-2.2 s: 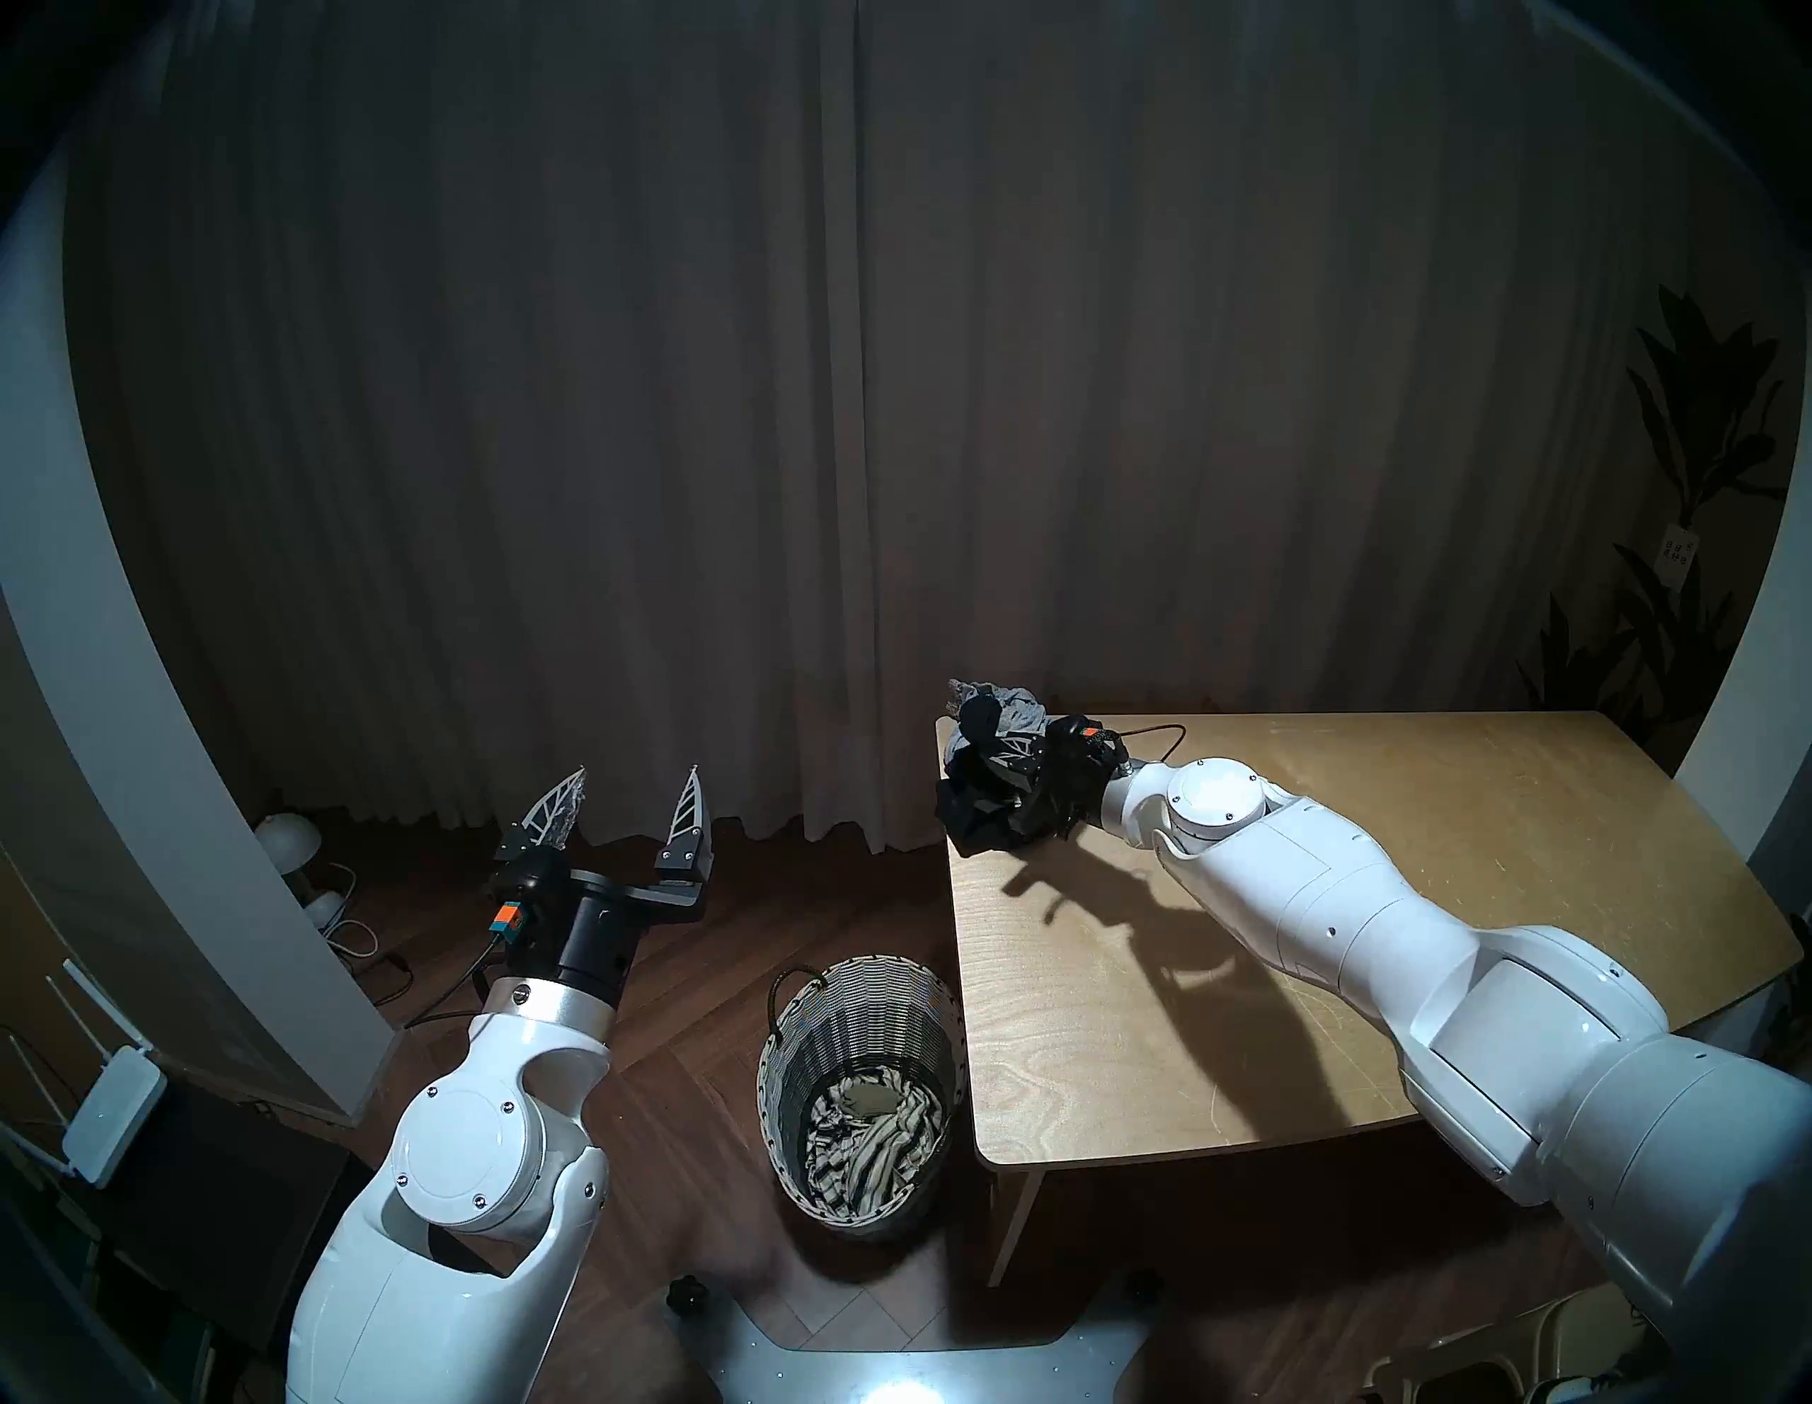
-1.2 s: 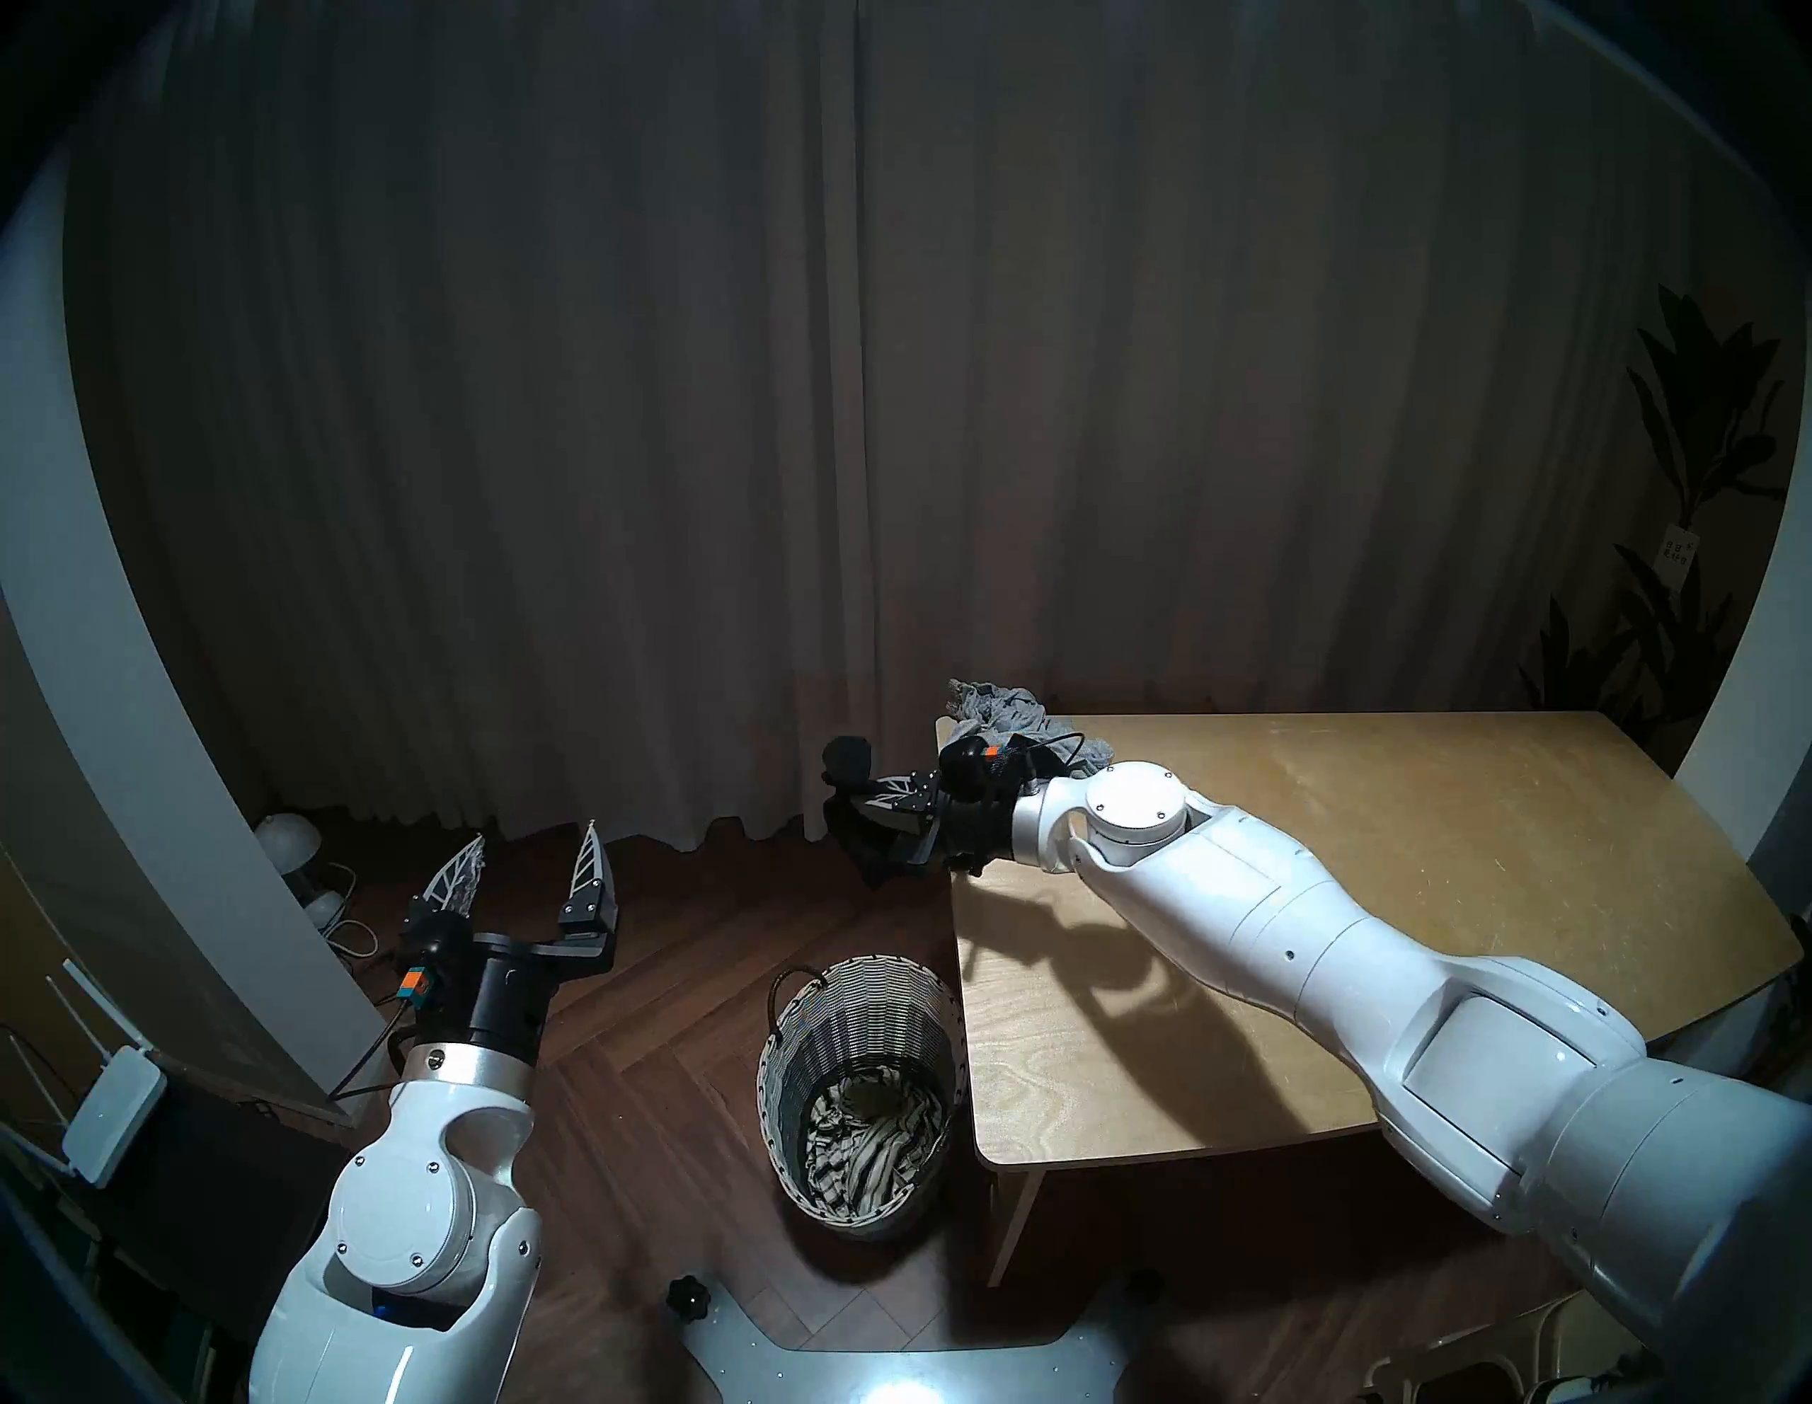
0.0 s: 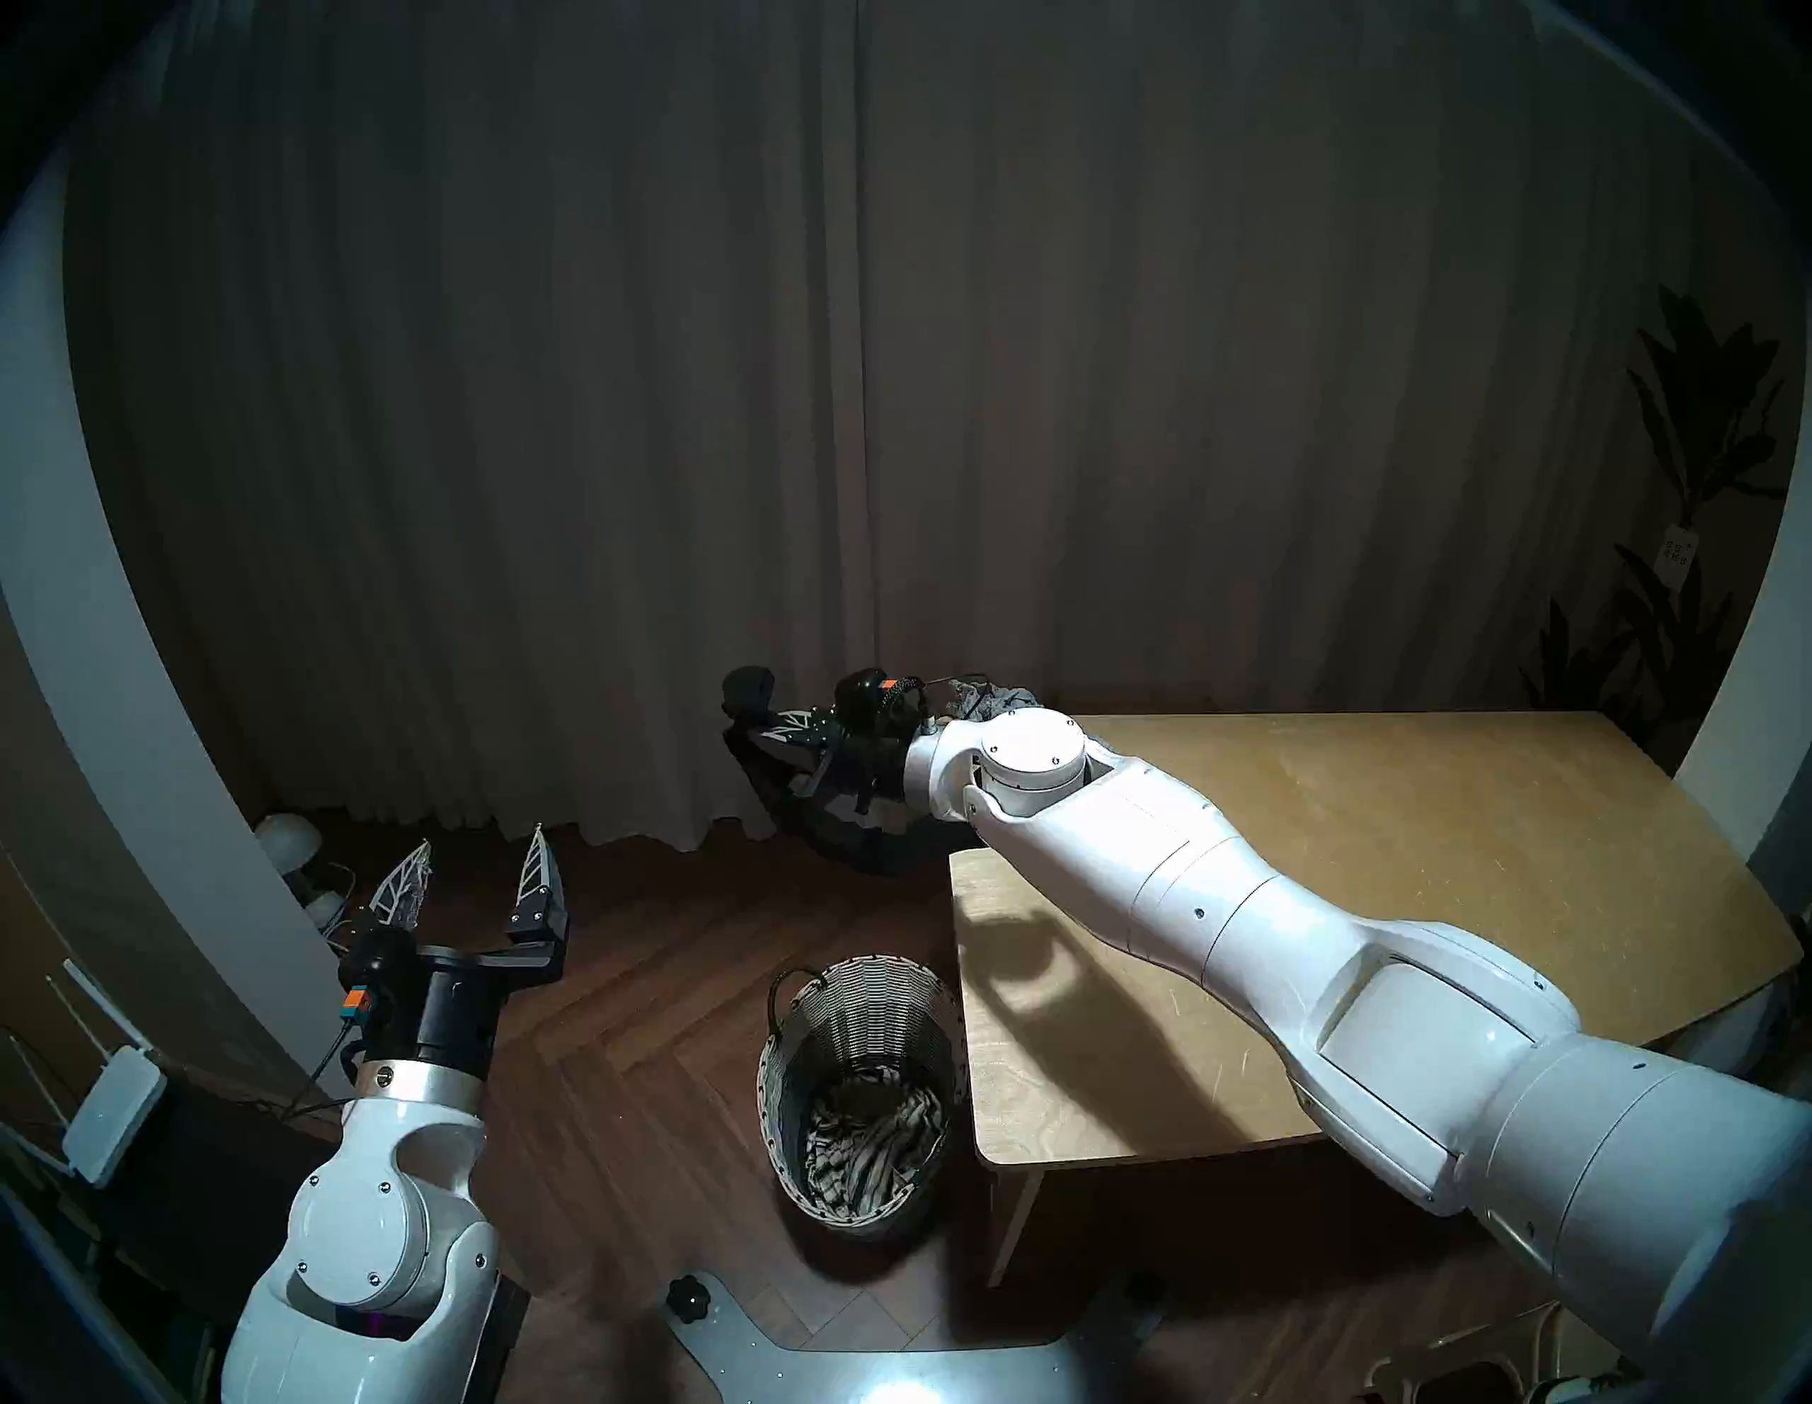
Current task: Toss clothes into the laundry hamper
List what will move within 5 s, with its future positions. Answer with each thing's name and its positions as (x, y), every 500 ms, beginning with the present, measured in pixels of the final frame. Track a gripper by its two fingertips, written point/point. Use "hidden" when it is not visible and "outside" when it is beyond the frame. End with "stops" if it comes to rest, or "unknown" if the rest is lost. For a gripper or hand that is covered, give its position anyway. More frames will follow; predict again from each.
black sock: (821, 795) (814, 776) (777, 760) (748, 766) (772, 800) (812, 833) (810, 846) (830, 839) (841, 866) (843, 868) (843, 845)
robot's left gripper: (436, 847)/(537, 837) (435, 839)/(537, 831) (434, 832)/(536, 825) (443, 866)/(540, 854) (431, 906)/(524, 888) (461, 924)/(553, 908) (445, 971)/(532, 948) (451, 975)/(537, 954) (444, 1001)/(529, 977) (445, 1019)/(530, 995) (436, 1032)/(519, 1006)
robot's right gripper: (749, 727)/(746, 729) (746, 670)/(743, 673) (734, 624)/(731, 627) (765, 664)/(762, 666) (740, 700)/(738, 702) (830, 735)/(828, 738) (779, 754)/(777, 757) (854, 736)/(852, 738) (804, 754)/(803, 758) (877, 753)/(875, 756) (838, 742)/(836, 745)

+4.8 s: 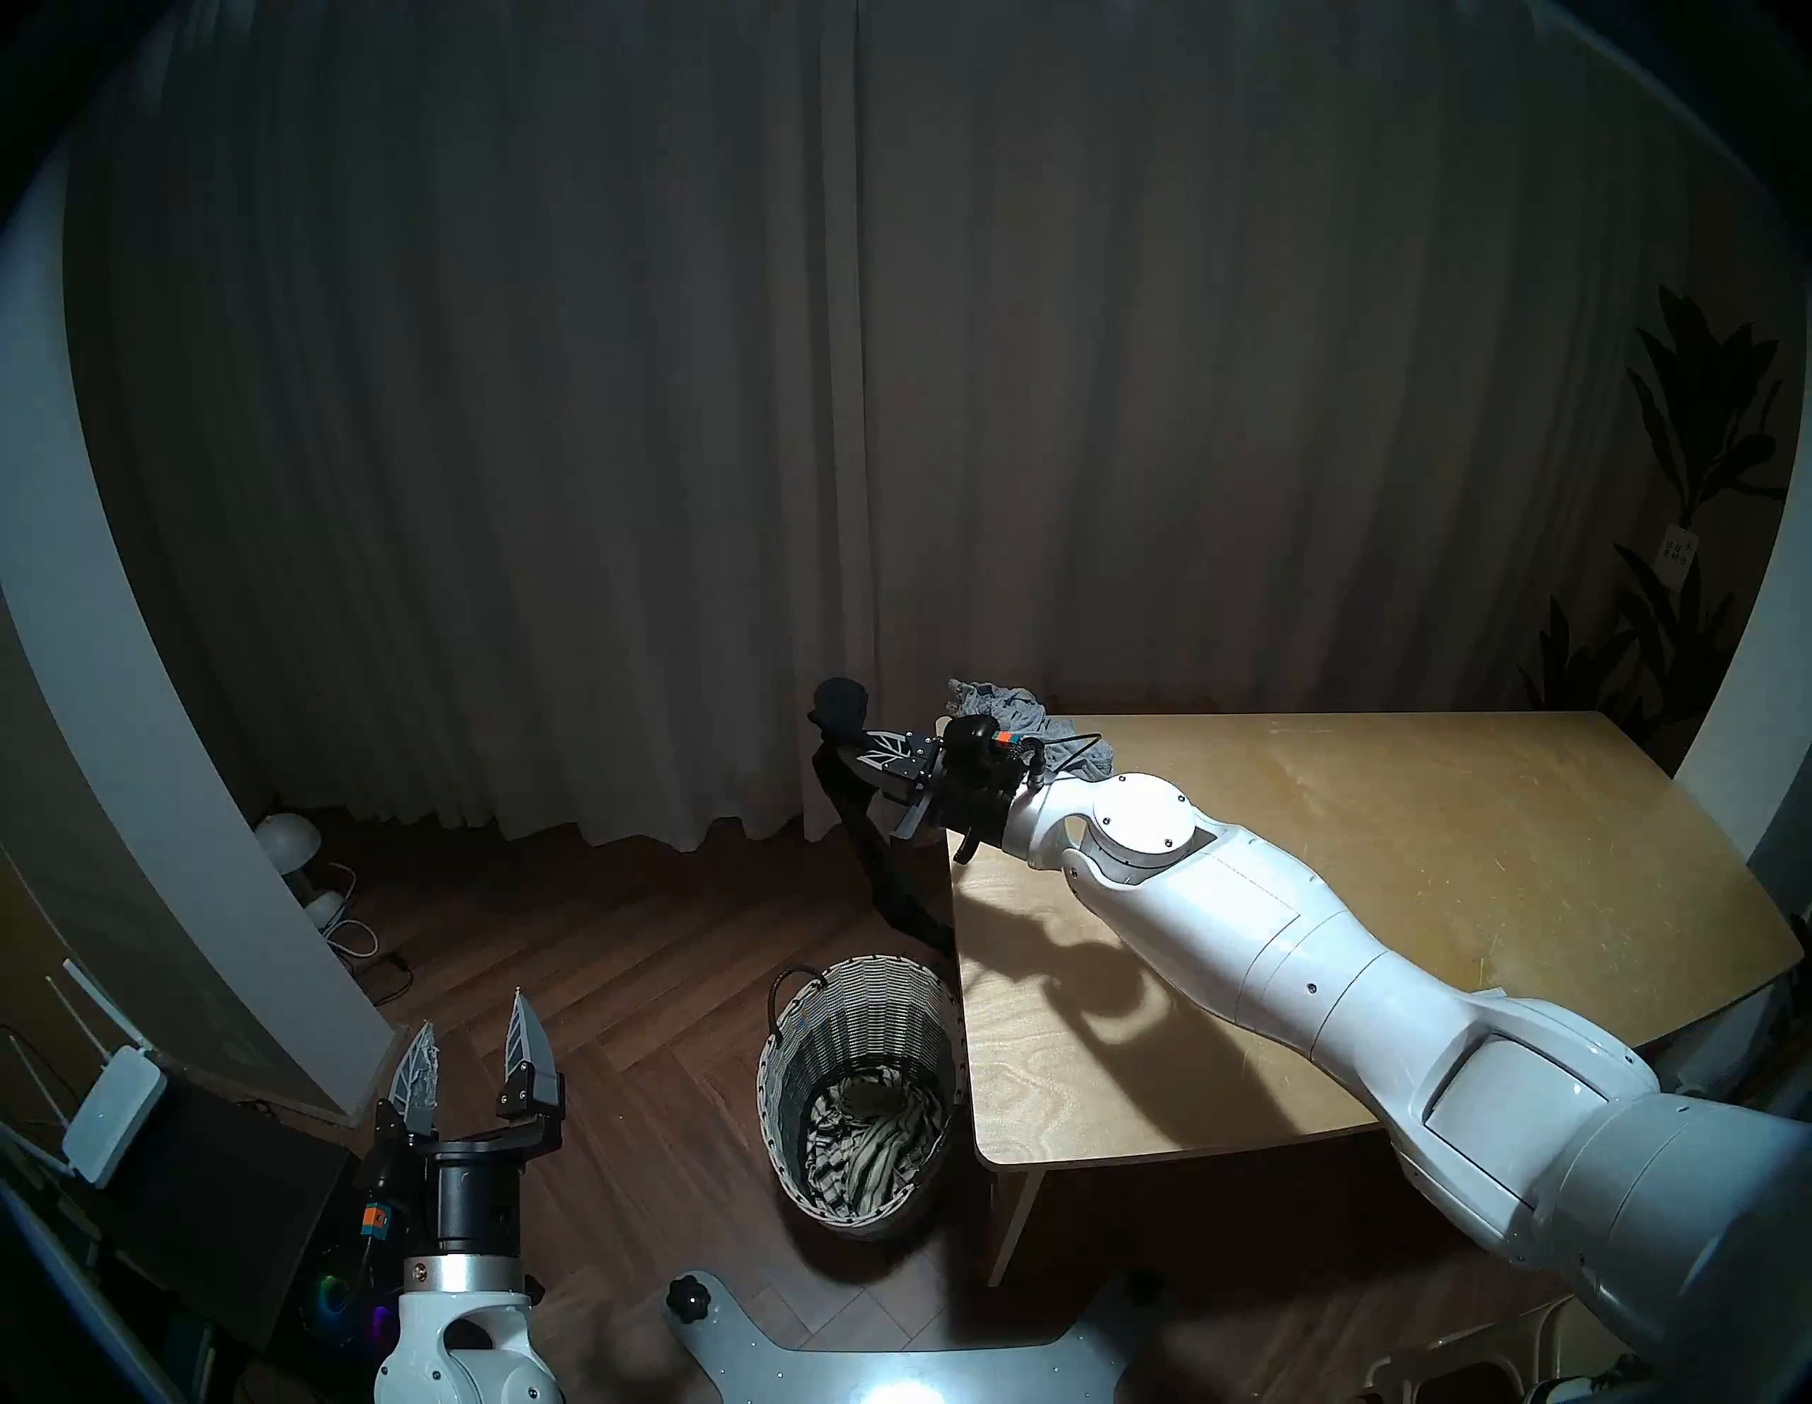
black sock: (872, 821) (798, 880) (824, 893) (850, 906) (849, 922) (849, 967) (882, 1075) (891, 1112) stops
robot's left gripper: (436, 1026)/(520, 1000) (435, 1032)/(520, 1010) (429, 1033)/(511, 1013) (463, 1013)/(547, 1003) (431, 1042)/(511, 1030) (475, 1072)/(552, 1061) (470, 1066)/(545, 1057) (466, 1008)/(545, 1005) (480, 924)/(562, 928) (538, 833)/(620, 847) (661, 803)/(676, 807)
robot's right gripper: (839, 742)/(837, 745) (849, 747)/(846, 749) (815, 771)/(812, 773) (869, 794)/(866, 795) (825, 837)/(823, 839) (859, 862)/(856, 864) (870, 853)/(820, 890) (904, 802)/(855, 836) (1007, 613)/(951, 643) (1138, 628)/(1080, 656) (1163, 697)/(1107, 727)

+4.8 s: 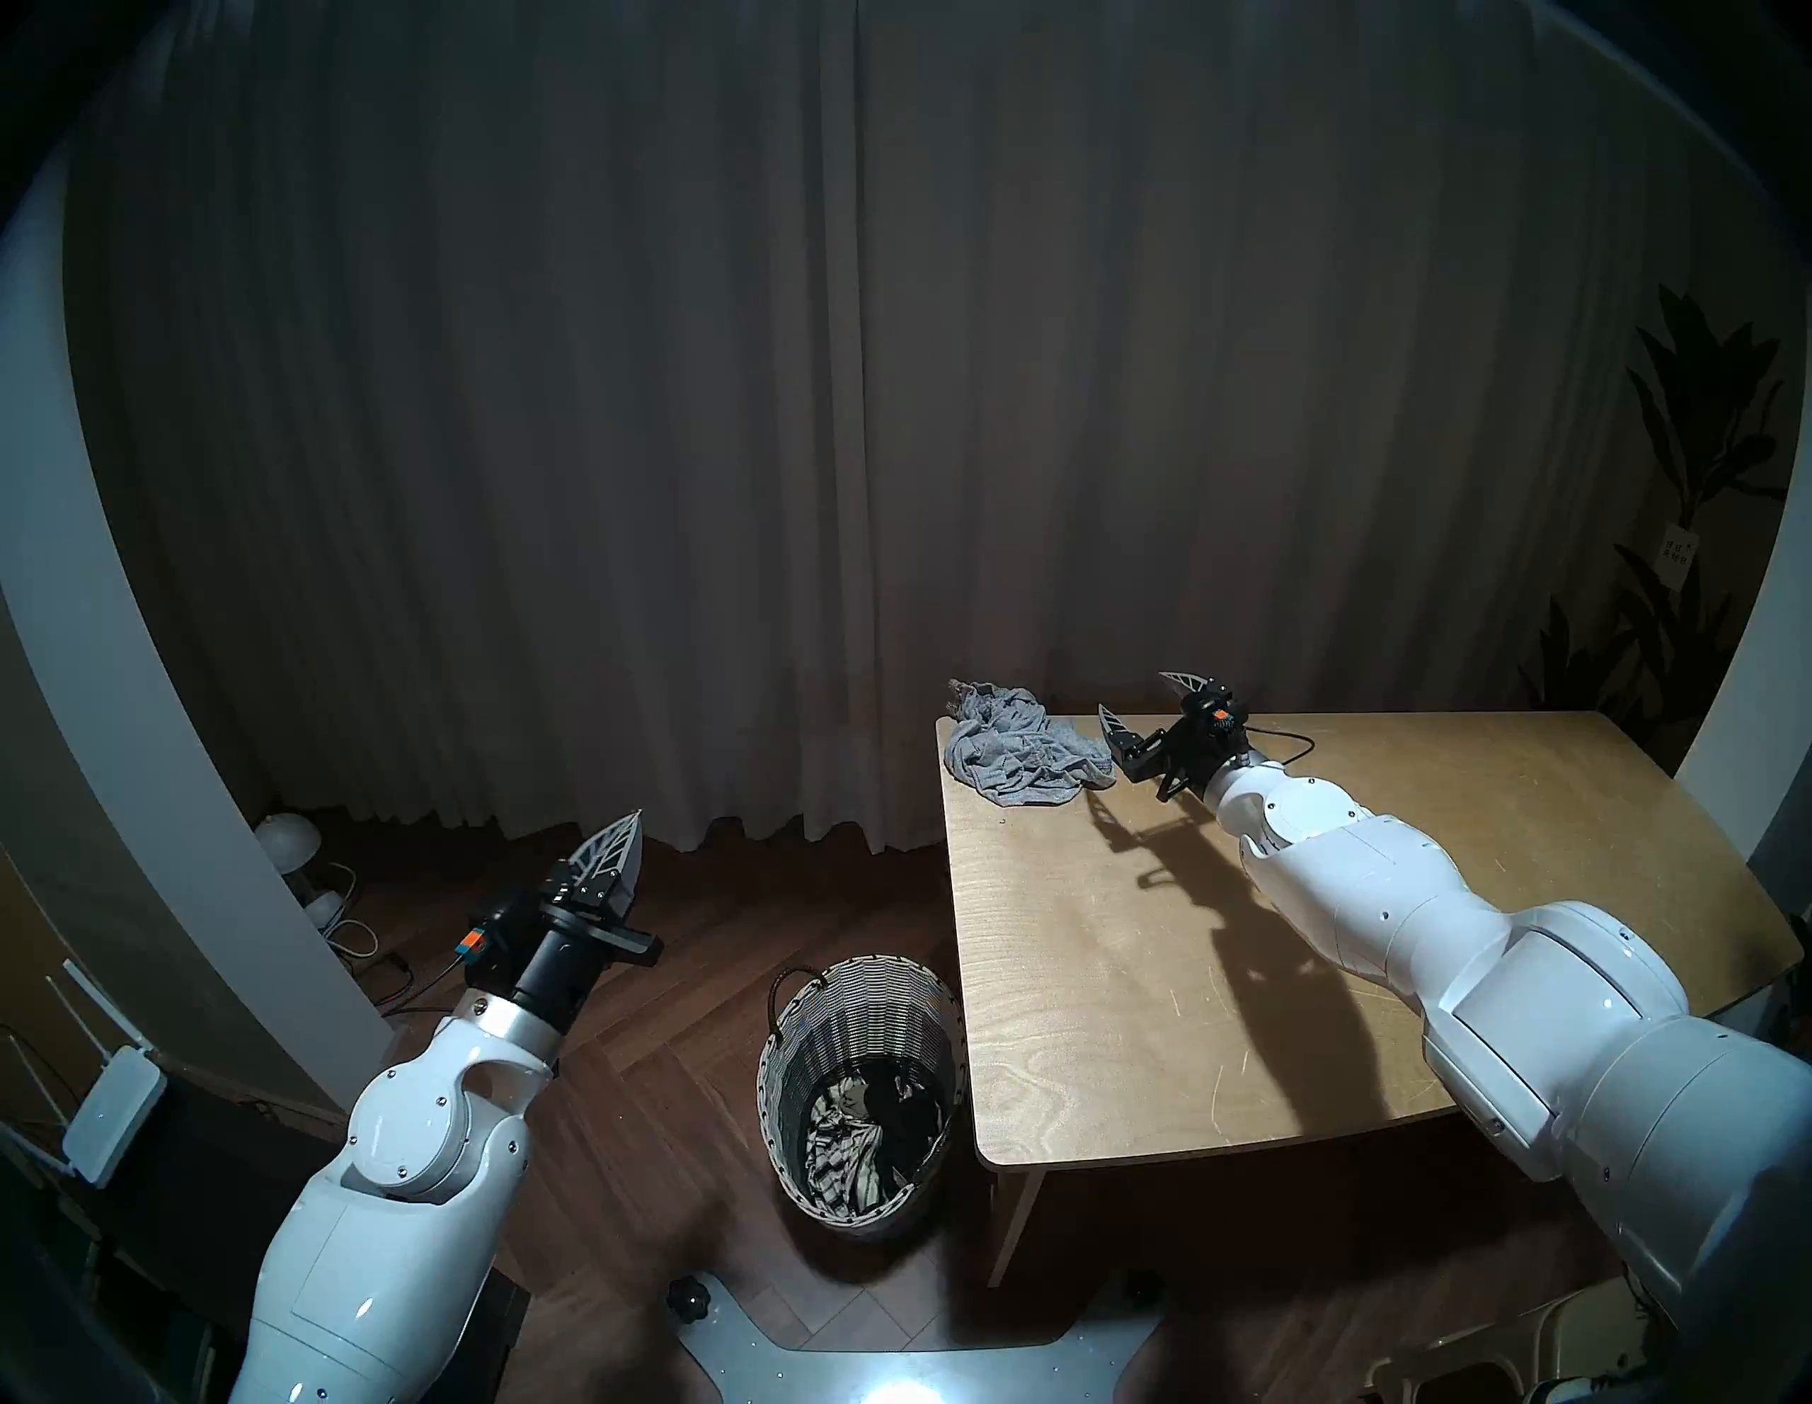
robot's left gripper: (602, 811)/(681, 828) (700, 782)/(702, 783) (745, 774)/(747, 775) (794, 767)/(796, 767) (839, 754)/(841, 755) (874, 743)/(876, 743) (893, 751)/(895, 751) (916, 753)/(918, 753) (907, 744)/(971, 767) (930, 737)/(994, 763) (930, 728)/(992, 755)
robot's right gripper: (1158, 676)/(1101, 706) (1171, 719)/(1116, 750) (1182, 734)/(1127, 765) (1190, 737)/(1135, 768) (1195, 733)/(1140, 762) (1196, 730)/(1140, 761) (1197, 733)/(1142, 764) (1206, 736)/(1152, 768) (1218, 745)/(1165, 777) (1232, 752)/(1178, 784) (1240, 759)/(1187, 791)

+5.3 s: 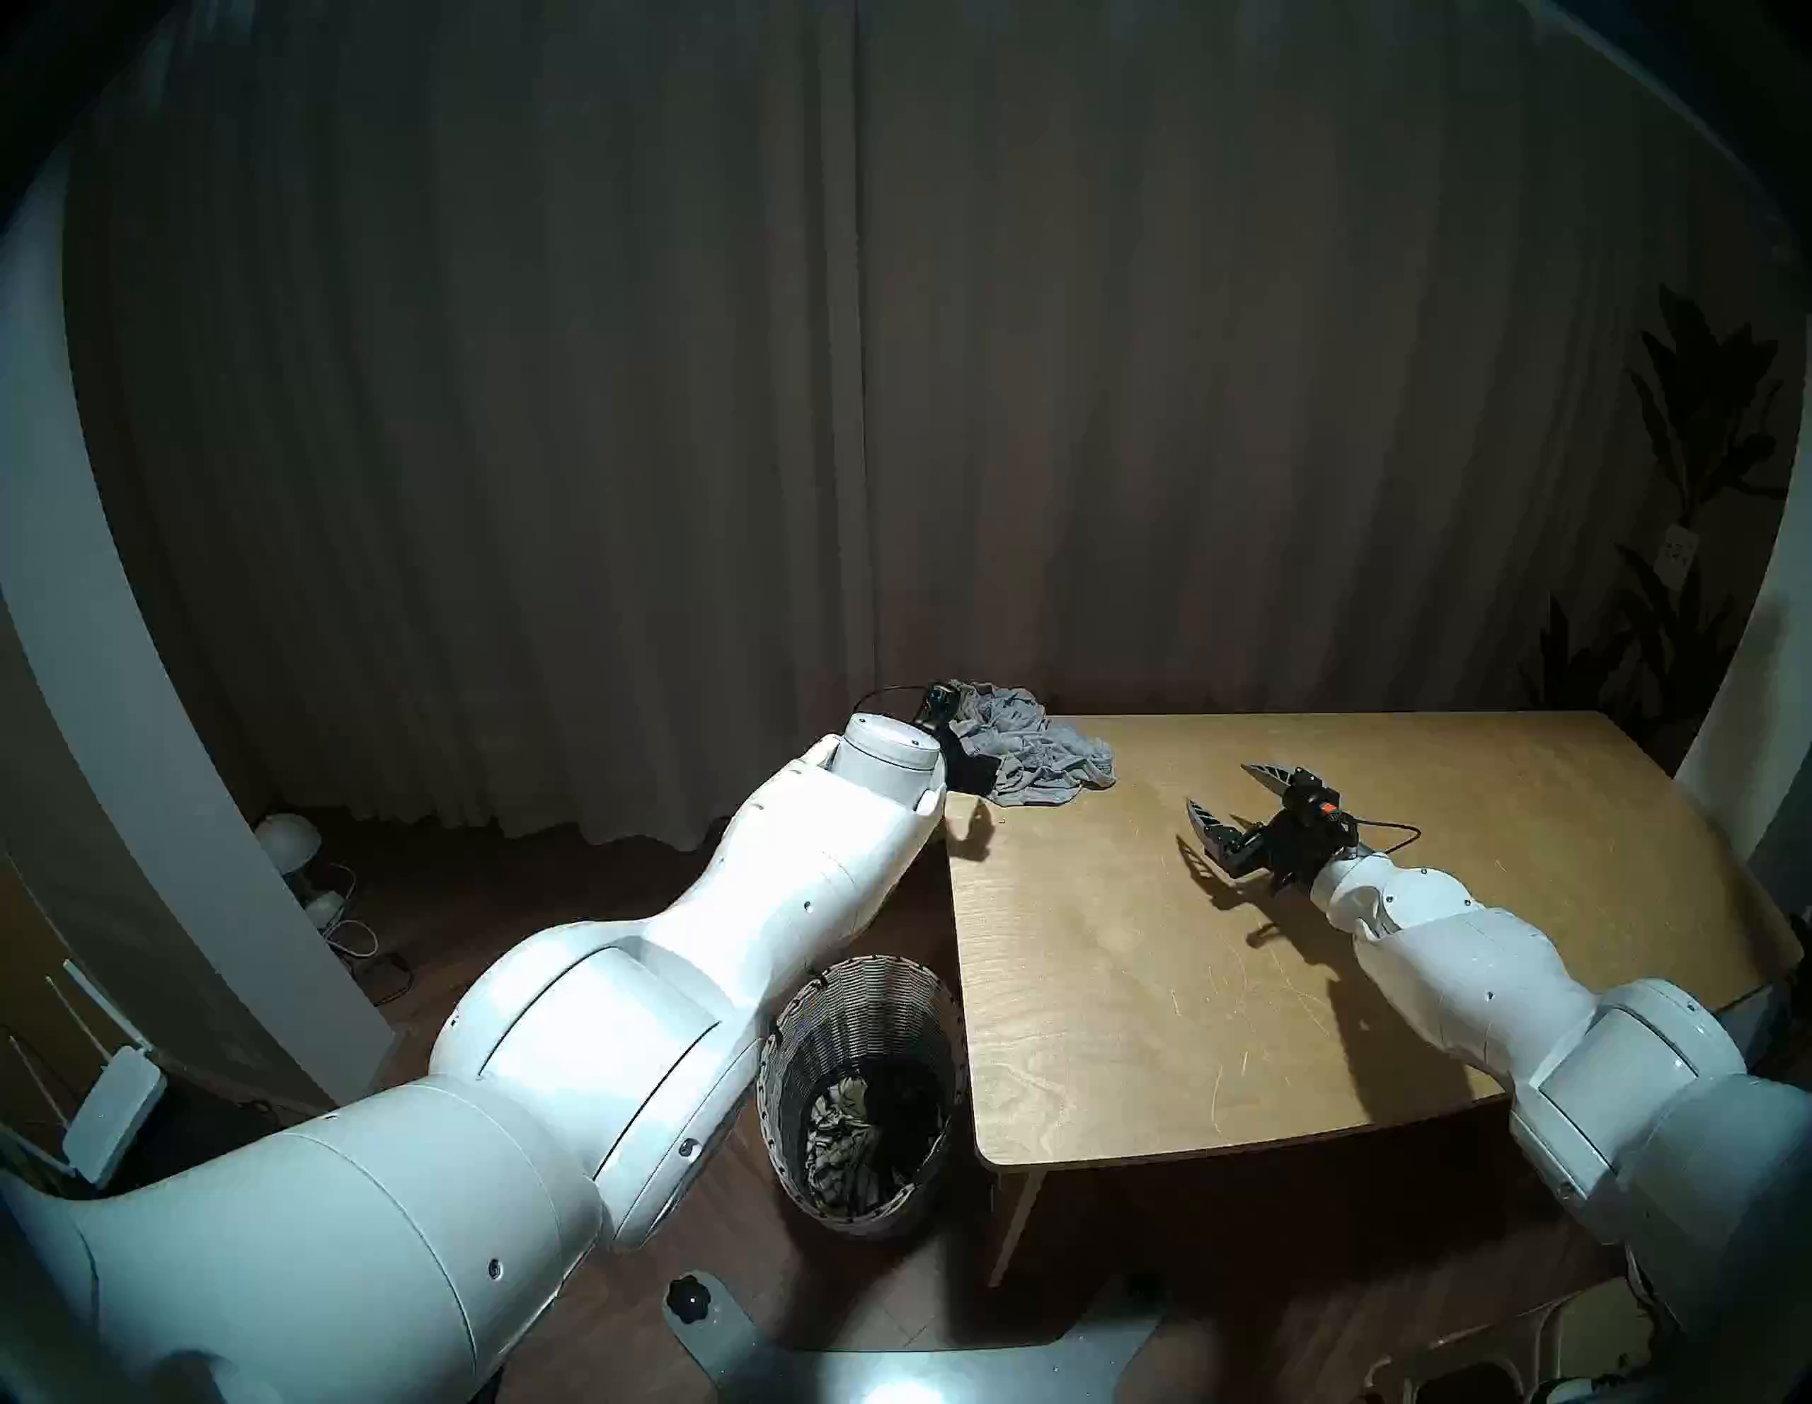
robot's left gripper: (922, 733)/(984, 759) (901, 756)/(961, 782) (850, 756)/(910, 779) (753, 753)/(815, 767) (699, 767)/(761, 777) (662, 771)/(726, 777) (644, 777)/(709, 780) (636, 801)/(701, 802) (629, 825)/(694, 824) (623, 814)/(688, 811) (610, 751)/(677, 745)
robot's right gripper: (1239, 766)/(1187, 798) (1229, 771)/(1177, 803) (1196, 724)/(1143, 755) (1139, 706)/(1085, 733) (1113, 724)/(1061, 751) (1116, 735)/(1063, 762) (1118, 748)/(1065, 776) (1114, 762)/(1063, 790) (1100, 780)/(1070, 797) (1074, 783)/(1072, 784) (1037, 737)/(1036, 738)

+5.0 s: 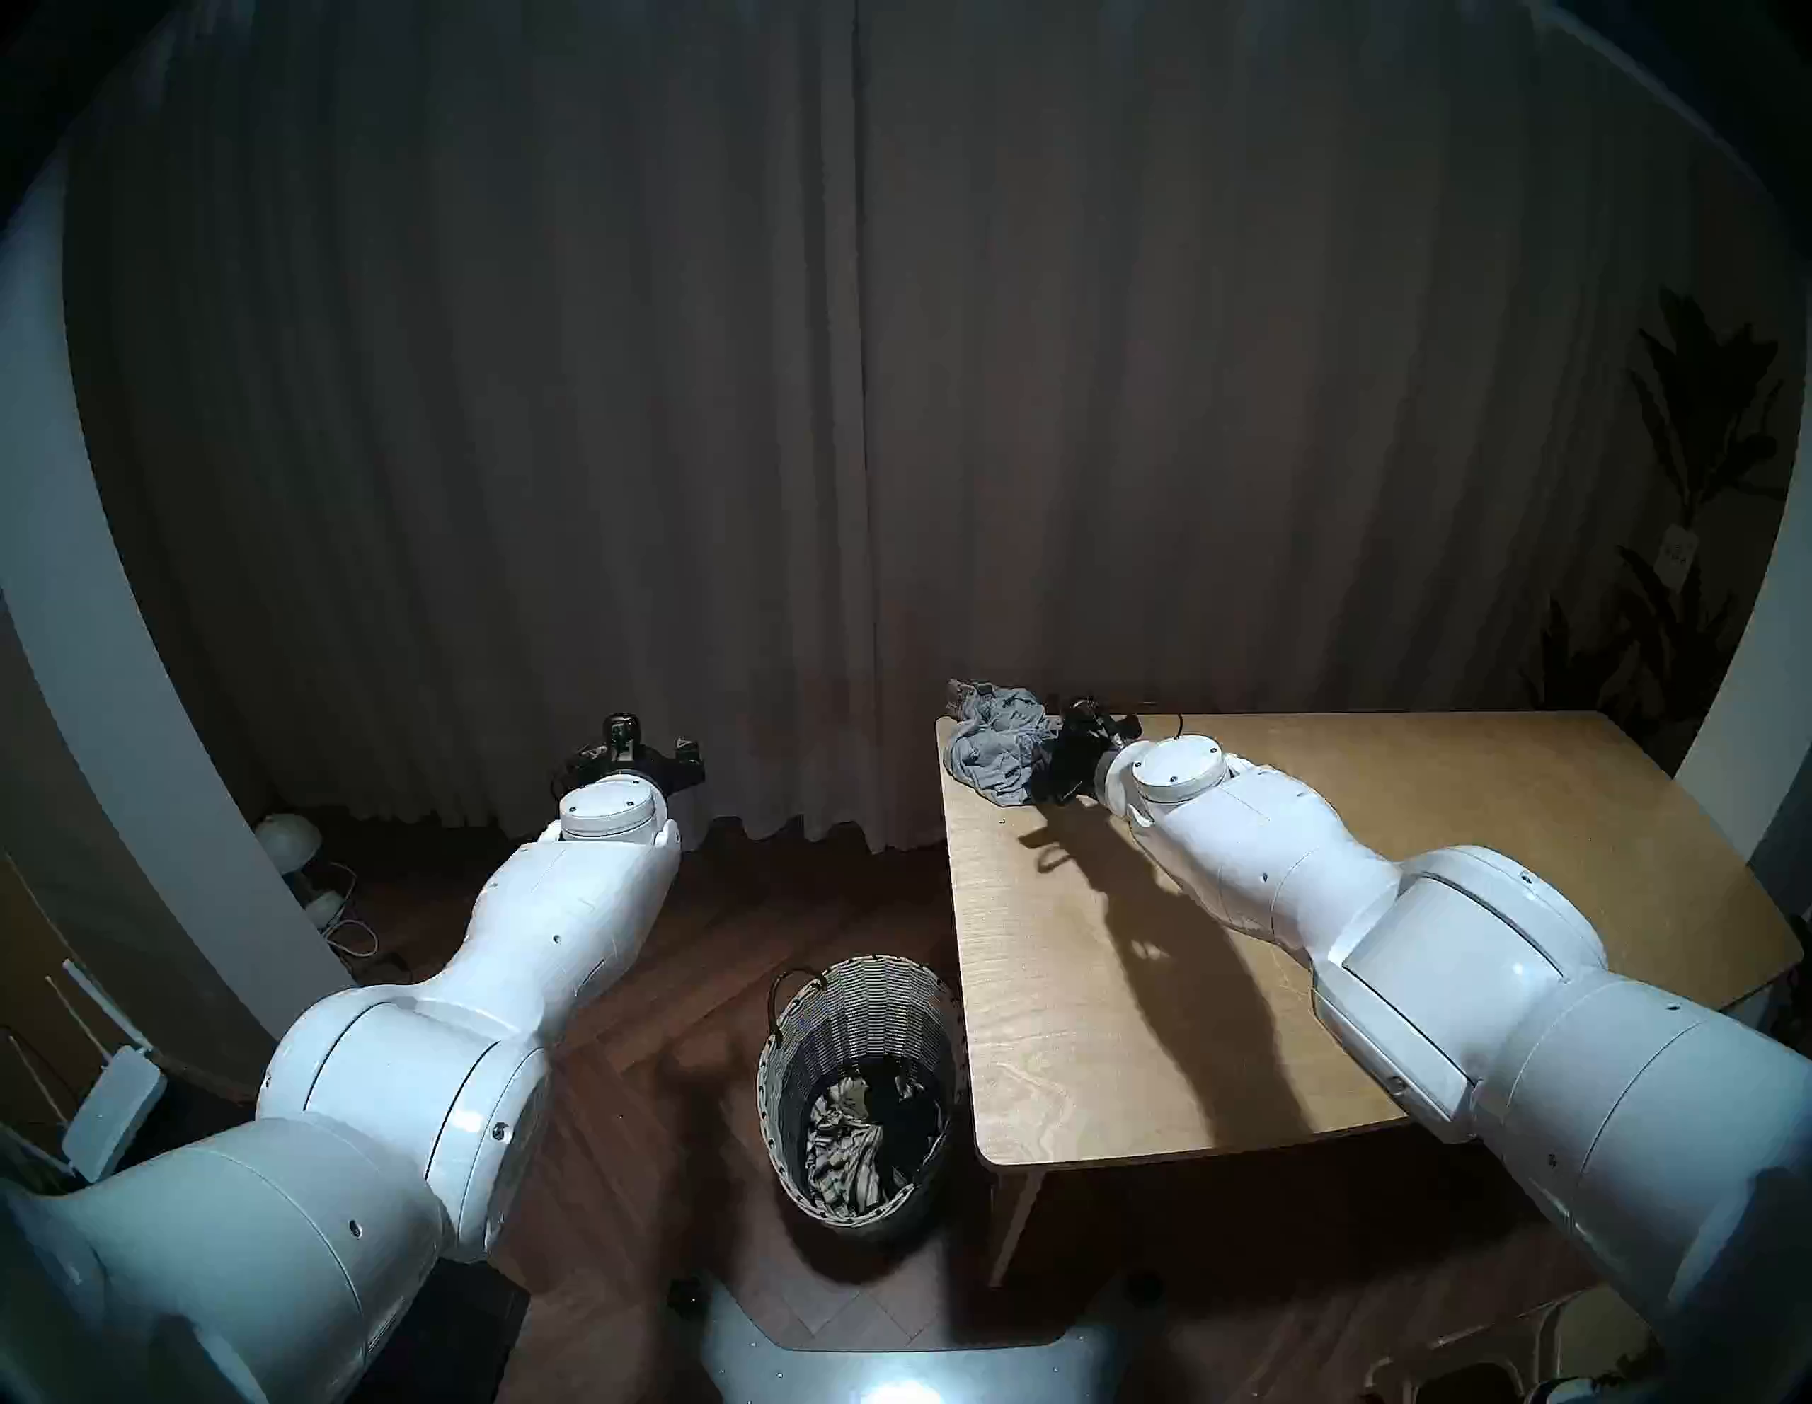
gray garment: (1005, 744) (980, 719) (866, 628) (853, 625) (846, 633) (785, 668) (779, 778) (821, 864) (841, 888) (841, 904) (877, 917)
robot's left gripper: (610, 751)/(677, 745) (606, 769)/(673, 763) (671, 778)/(738, 776) (808, 646)/(880, 651) (841, 583)/(846, 584) (743, 570)/(746, 571) (747, 640)/(750, 640) (777, 760)/(779, 761) (813, 790)/(815, 791) (837, 809)/(839, 810) (858, 834)/(860, 835)
robot's right gripper: (1037, 737)/(1036, 738) (979, 630)/(977, 631) (885, 440)/(883, 442) (829, 377)/(826, 379) (787, 414)/(785, 415) (850, 449)/(847, 452) (1079, 507)/(1018, 541) (1240, 551)/(1176, 579) (1317, 613)/(1253, 637) (1334, 641)/(1269, 663) (1320, 679)/(1258, 701)

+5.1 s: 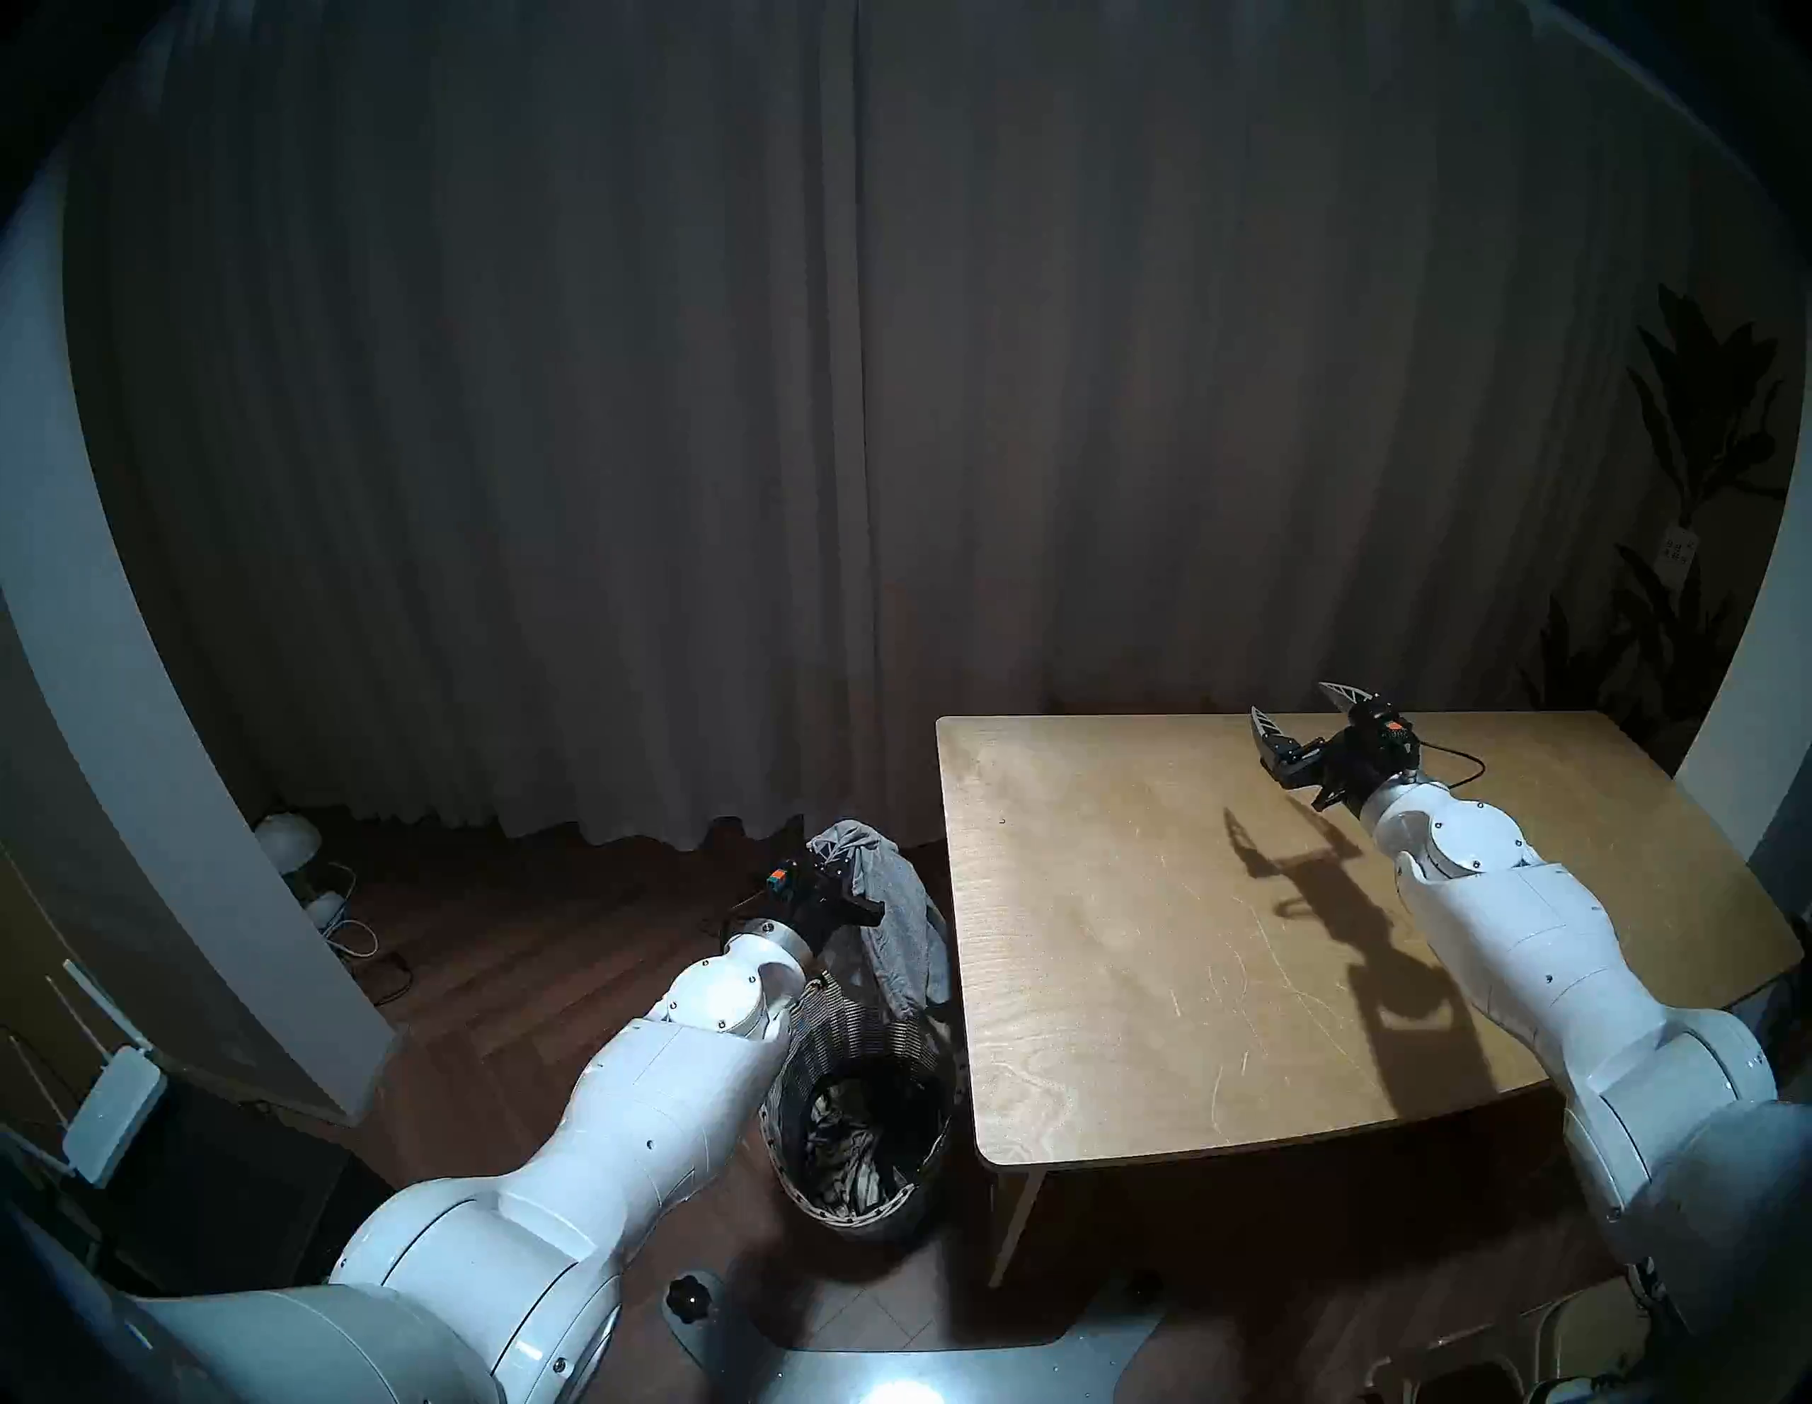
gray garment: (886, 920) (818, 928) (811, 941) (826, 957) (869, 980) (866, 990) (807, 982) (835, 1067) (823, 1081) (818, 1076) (824, 1047)
robot's left gripper: (855, 834)/(857, 834) (824, 843)/(826, 843) (803, 857)/(805, 857) (811, 862)/(813, 863) (828, 869)/(831, 870) (845, 931)/(906, 948) (830, 903)/(832, 904) (794, 981)/(795, 982) (810, 1001)/(810, 1003) (799, 1015)/(799, 1017) (825, 972)/(825, 974)
robot's right gripper: (1318, 685)/(1255, 707) (1309, 752)/(1247, 774) (1299, 768)/(1237, 793) (1304, 767)/(1242, 791) (1299, 761)/(1237, 786) (1283, 759)/(1222, 785) (1285, 751)/(1224, 778) (1289, 744)/(1228, 774) (1289, 765)/(1229, 796) (1294, 781)/(1235, 812) (1306, 776)/(1246, 805)

